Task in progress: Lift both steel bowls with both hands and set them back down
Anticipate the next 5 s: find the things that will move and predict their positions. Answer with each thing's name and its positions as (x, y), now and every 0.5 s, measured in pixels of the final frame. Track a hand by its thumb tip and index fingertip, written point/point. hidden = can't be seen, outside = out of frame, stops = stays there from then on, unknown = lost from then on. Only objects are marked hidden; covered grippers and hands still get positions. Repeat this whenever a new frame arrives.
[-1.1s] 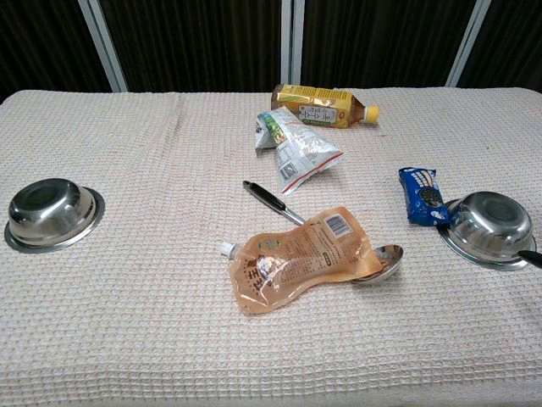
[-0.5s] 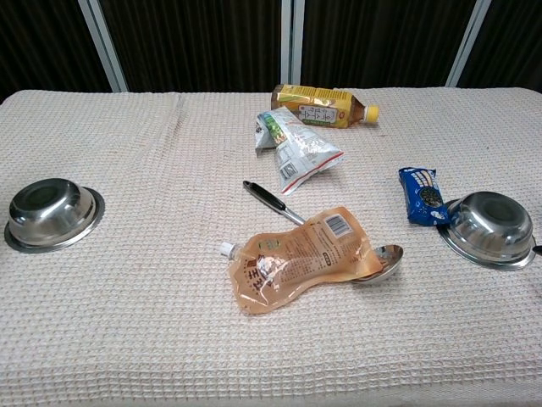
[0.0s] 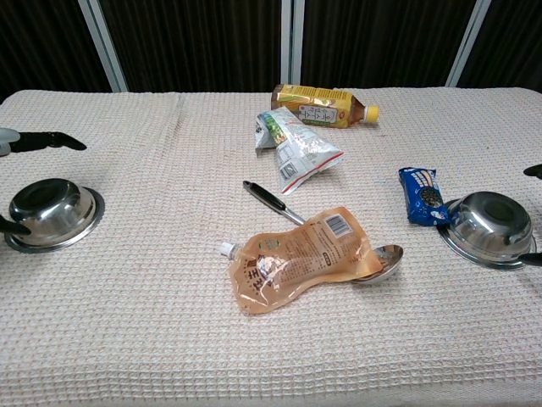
steel bowl: (53, 215) (53, 215) (53, 218) (55, 211) (33, 159) (24, 69) (66, 7) (152, 14) (153, 13) (135, 21) (28, 60)
steel bowl: (488, 231) (488, 231) (488, 231) (490, 232) hidden hidden (399, 30) (250, 25) (225, 23) (226, 24) (342, 71)
left robot hand: (31, 231)/(86, 148) (25, 244)/(81, 181) (33, 254)/(86, 191) (37, 244)/(85, 181) (16, 197)/(60, 126) (17, 90)/(37, 49) (77, 6)/(72, 0) (175, 16)/(166, 0) (175, 16)/(170, 0) (154, 34)/(153, 0) (43, 86)/(49, 27)
right robot hand: (518, 258)/(523, 172) (488, 253)/(487, 172) (474, 265)/(467, 188) (476, 266)/(469, 194) outside outside (378, 26)/(401, 0) (244, 1)/(260, 0) (226, 0)/(236, 0) (238, 6)/(235, 0) (334, 67)/(342, 26)

